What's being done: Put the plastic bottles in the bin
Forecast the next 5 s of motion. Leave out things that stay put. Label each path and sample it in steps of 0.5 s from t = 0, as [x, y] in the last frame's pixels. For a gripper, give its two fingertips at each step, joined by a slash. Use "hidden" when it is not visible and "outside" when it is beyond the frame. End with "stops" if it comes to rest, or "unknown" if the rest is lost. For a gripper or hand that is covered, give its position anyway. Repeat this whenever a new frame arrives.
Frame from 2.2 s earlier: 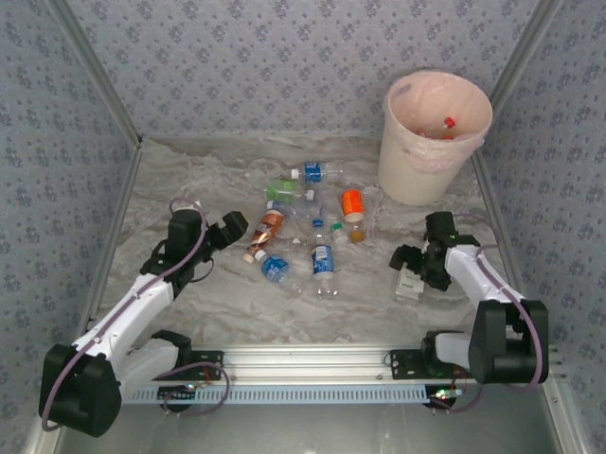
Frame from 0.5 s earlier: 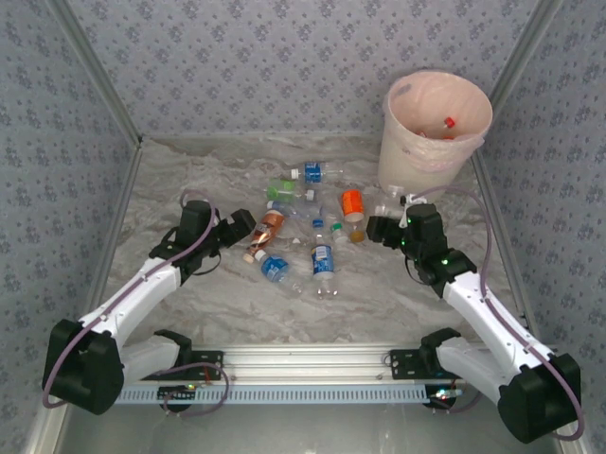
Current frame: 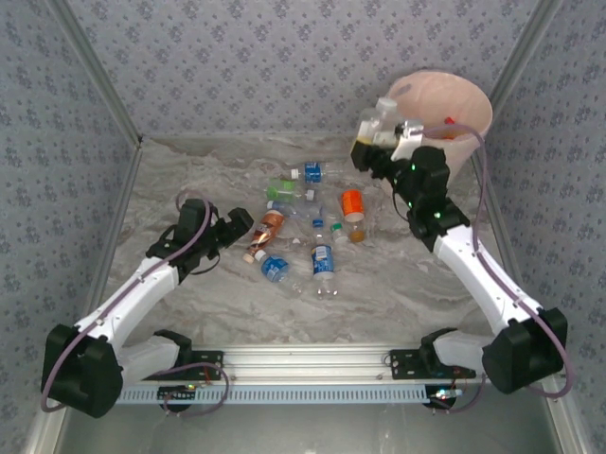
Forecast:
clear square bottle with white cap: [376, 131] [432, 92] [458, 81] hidden hidden hidden hidden hidden hidden hidden hidden
blue-label bottle with white cap: [279, 272] [279, 272] [279, 272] [279, 272] [279, 272] [279, 272] [279, 272] [280, 272] [282, 262] [278, 260] [289, 229]
robot's left gripper: [225, 239]/[247, 220] [222, 242]/[245, 222] [219, 248]/[243, 228] [216, 254]/[241, 235] [218, 258]/[245, 241] [233, 265]/[261, 246] [251, 274]/[273, 249] [263, 275]/[282, 254] [267, 260]/[282, 247] [264, 256]/[280, 245] [271, 227]/[288, 220]
robot's right gripper: [359, 140]/[386, 139] [410, 84]/[440, 90] [448, 90]/[480, 97] [449, 102]/[483, 106] [453, 101]/[494, 111] [399, 175]/[429, 184] [354, 228]/[380, 223] [350, 228]/[377, 220] [347, 230]/[374, 221] [333, 235]/[359, 225] [298, 249]/[321, 238]

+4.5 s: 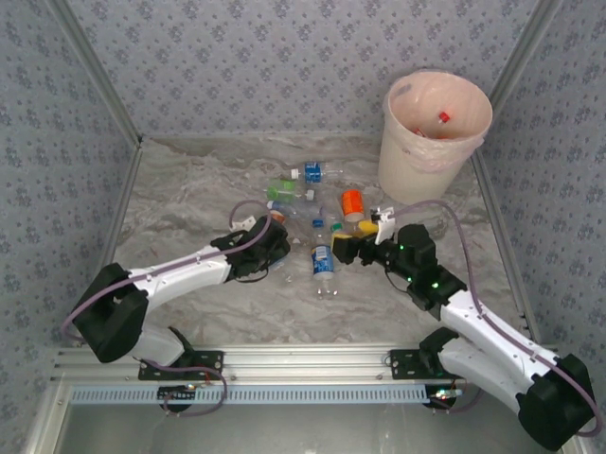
blue-label bottle with white cap: [278, 260] [289, 229] [302, 206] [311, 207] [334, 194] [371, 126] [426, 91] [439, 91] hidden hidden [422, 135]
robot's left gripper: [264, 256]/[280, 244] [272, 226]/[288, 220] [297, 201]/[312, 197] [297, 201]/[318, 196] [267, 183]/[290, 175] [240, 206]/[268, 195] [230, 223]/[259, 212] [221, 235]/[251, 225] [222, 243]/[253, 234] [236, 239]/[267, 235] [242, 242]/[272, 246]
robot's right gripper: [333, 236]/[358, 225] [298, 248]/[320, 237] [282, 234]/[303, 225] [293, 228]/[308, 224] [321, 213]/[338, 211] [342, 133]/[363, 132] [410, 105]/[432, 110] [425, 110]/[449, 117] [421, 115]/[457, 124] [416, 110]/[454, 121] [382, 156]/[417, 161]

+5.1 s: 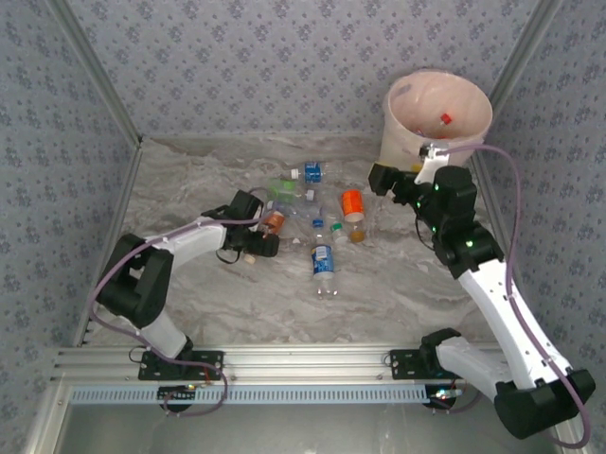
brown coffee bottle: [265, 234] [265, 234] [265, 230] [269, 231] [279, 215] [289, 211] [298, 206] [319, 186] [390, 110] [421, 95] hidden
robot's left gripper: [242, 243]/[271, 248] [245, 245]/[267, 251] [255, 243]/[267, 246] [261, 244]/[271, 247] [278, 229]/[286, 232] [292, 225]/[297, 230] [298, 227]/[303, 231] [286, 216]/[303, 227] [251, 216]/[278, 210] [238, 230]/[267, 221] [230, 232]/[260, 224]
robot's right gripper: [377, 164]/[412, 168] [370, 190]/[401, 197] [372, 189]/[404, 197] [361, 197]/[391, 205] [324, 210]/[346, 210] [292, 208]/[307, 201] [286, 199]/[295, 194] [308, 181]/[318, 180] [384, 91]/[402, 92] [433, 82]/[453, 86] [452, 94]/[474, 97]

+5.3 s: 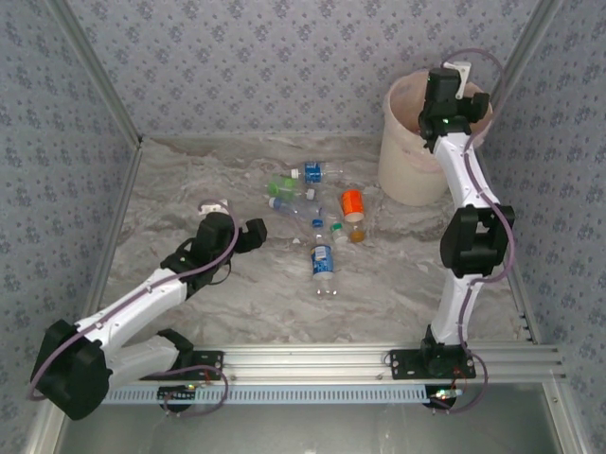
orange-label bottle: [353, 212] [353, 212] [353, 212] [353, 212] [352, 212] [353, 214] [353, 212] [351, 194] [382, 139] [413, 84] [418, 93]
robot's left gripper: [228, 232]/[259, 224] [233, 236]/[262, 229] [233, 235]/[261, 226] [227, 240]/[255, 229] [231, 236]/[260, 225] [231, 236]/[260, 224] [232, 237]/[260, 224] [234, 237]/[261, 223] [240, 233]/[267, 220] stops
robot's right gripper: [450, 96]/[481, 99] [425, 94]/[465, 101] [359, 137]/[390, 144] [349, 183]/[376, 190] [346, 196]/[366, 200] [343, 201]/[364, 204] [346, 202]/[364, 203] [338, 174]/[357, 173] [341, 124]/[363, 122] [410, 46]/[435, 50] [433, 60]/[454, 65]

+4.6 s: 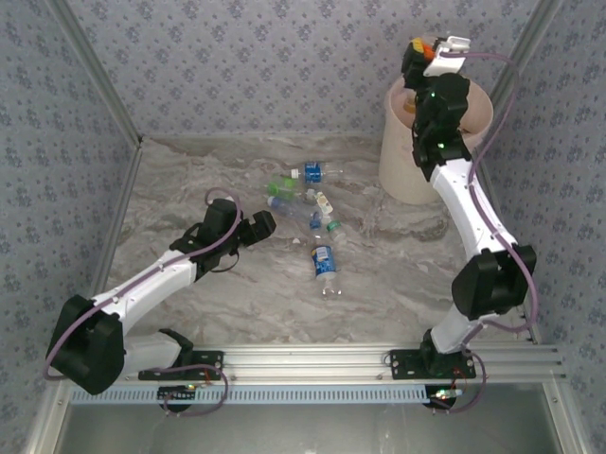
brown coffee bottle: [456, 132] hidden hidden hidden hidden [445, 141] stops
orange-label bottle: [419, 73] [418, 98] [409, 118] [410, 137] [420, 143] stops
blue-label bottle with blue cap: [324, 261] [324, 261] [324, 261] [324, 261] [324, 261] [324, 261] [324, 261] [324, 261] [337, 260] [352, 241] [364, 171]
cream bin with pink liner: [435, 135] [435, 135] [428, 140] [419, 144] stops
robot's left gripper: [243, 234]/[269, 221] [242, 235]/[268, 222] [242, 237]/[269, 223] [244, 240]/[271, 226] [254, 232]/[280, 216] [255, 234]/[280, 216] [254, 238]/[278, 220] [251, 243]/[276, 225] [241, 244]/[267, 225] [241, 242]/[268, 225] [253, 244]/[277, 225]
robot's right gripper: [420, 41]/[445, 46] [430, 65]/[450, 70] [401, 89]/[419, 94] [383, 101]/[412, 109] [377, 112]/[408, 114] [325, 193]/[359, 190] [317, 265]/[351, 260] [311, 263]/[338, 259] [323, 263]/[339, 260] [341, 253]/[355, 250] [346, 182]/[359, 180]

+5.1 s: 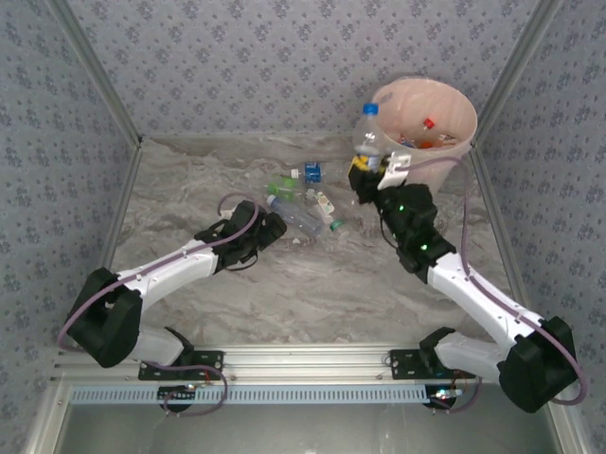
blue-label bottle with blue cap: [366, 155] [399, 130] [432, 104] [447, 96] [436, 113] [425, 130] stops
pale blue unlabelled bottle: [295, 215] [295, 215] [295, 215] [295, 215] [295, 215] [295, 215] [296, 215] [296, 217] [296, 222] [296, 203] [304, 202]
robot's left gripper: [254, 245]/[278, 226] [254, 245]/[279, 225] [251, 245]/[276, 225] [248, 244]/[273, 225] [247, 245]/[273, 226] [255, 237]/[283, 220] [265, 226]/[291, 207] [270, 217]/[288, 200] [276, 215]/[289, 206] [283, 182]/[298, 177] [300, 182]/[314, 181]
robot's right gripper: [355, 160]/[369, 158] [400, 97]/[415, 96] [430, 85]/[444, 86] [437, 95]/[453, 94] [426, 102]/[463, 99] [427, 108]/[465, 113] [363, 167]/[394, 164] [355, 200]/[386, 199] [343, 210]/[375, 207] [315, 223]/[343, 215] [291, 220]/[314, 210]

